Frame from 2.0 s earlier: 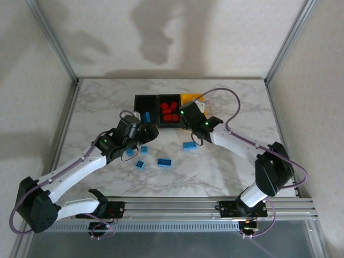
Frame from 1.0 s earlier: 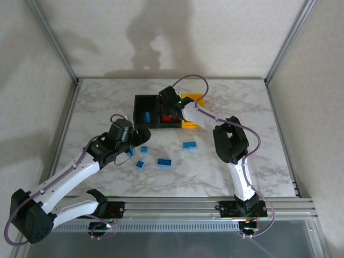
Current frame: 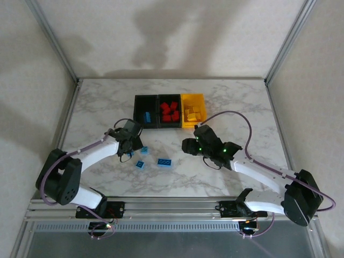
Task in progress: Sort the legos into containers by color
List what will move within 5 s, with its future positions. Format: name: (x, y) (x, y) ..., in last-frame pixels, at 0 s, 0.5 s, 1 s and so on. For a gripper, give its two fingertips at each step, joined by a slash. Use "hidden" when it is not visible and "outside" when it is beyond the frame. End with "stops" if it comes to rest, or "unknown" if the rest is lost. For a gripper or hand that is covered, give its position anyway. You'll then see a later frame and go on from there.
small blue lego brick: (130, 152) hidden hidden hidden (141, 118) hidden (144, 117) (144, 117) (144, 117) hidden (144, 117)
robot's left gripper: (124, 149)/(136, 144) (128, 149)/(132, 147) (131, 136)/(135, 135) (143, 113)/(146, 112) (138, 113)/(147, 111) (136, 116)/(148, 113) (134, 144)/(148, 142) (137, 150)/(150, 149) (142, 149)/(146, 149) (148, 122)/(152, 121) (147, 109)/(151, 108)
robot's right gripper: (184, 144)/(193, 145) (181, 142)/(189, 143) (173, 146)/(181, 146) (172, 145)/(179, 145) (172, 144)/(180, 144) (176, 146)/(185, 146) (175, 151)/(184, 150) (175, 153)/(184, 152) (174, 153)/(184, 152) (168, 139)/(178, 138) (169, 132)/(179, 132)

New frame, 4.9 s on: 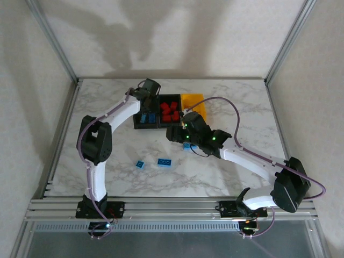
robot's left gripper: (147, 110)/(151, 109) (145, 109)/(150, 108) (143, 109)/(151, 108) (138, 113)/(149, 111) (145, 145)/(162, 144) (156, 160)/(174, 160) (160, 161)/(173, 162) (158, 156)/(170, 156) (147, 124)/(158, 122) (143, 107)/(154, 104) (144, 107)/(153, 102)
robot's right gripper: (168, 132)/(178, 132) (171, 134)/(181, 135) (172, 134)/(182, 134) (176, 136)/(186, 136) (185, 147)/(198, 148) (193, 156)/(206, 159) (194, 157)/(207, 160) (190, 156)/(202, 158) (182, 149)/(194, 151) (181, 148)/(192, 150) (181, 147)/(192, 149)

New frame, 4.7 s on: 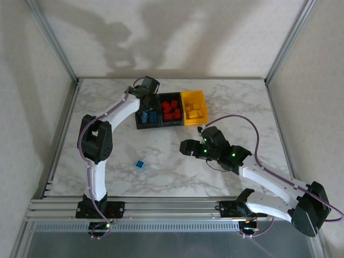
robot's left gripper: (144, 108)/(154, 104) (144, 108)/(153, 102) (144, 111)/(153, 101) (147, 108)/(158, 100) (135, 131)/(149, 128) (131, 158)/(146, 158) (137, 164)/(147, 165) (142, 158)/(147, 158) (144, 116)/(150, 116) (145, 108)/(149, 108) (143, 109)/(151, 108)

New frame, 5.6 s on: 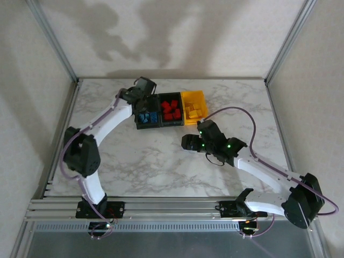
long blue lego brick: (189, 146) (189, 146) (187, 144) (186, 143) (185, 143) hidden hidden hidden (147, 116) stops
robot's left gripper: (143, 109)/(155, 107) (136, 138)/(149, 135) (134, 143)/(147, 138) (134, 143)/(147, 139) (135, 144)/(148, 139) (135, 144)/(148, 139) (127, 140)/(140, 134) (122, 137)/(134, 130) (121, 137)/(133, 130) (121, 137)/(135, 129) (106, 125)/(124, 116)
robot's right gripper: (184, 141)/(198, 143) (184, 141)/(199, 141) (182, 141)/(195, 141) (180, 140)/(194, 140) (177, 139)/(193, 139) (177, 142)/(188, 141) (162, 124)/(173, 123) (143, 111)/(154, 110) (141, 108)/(154, 108) (147, 108)/(162, 107) (191, 111)/(210, 113)

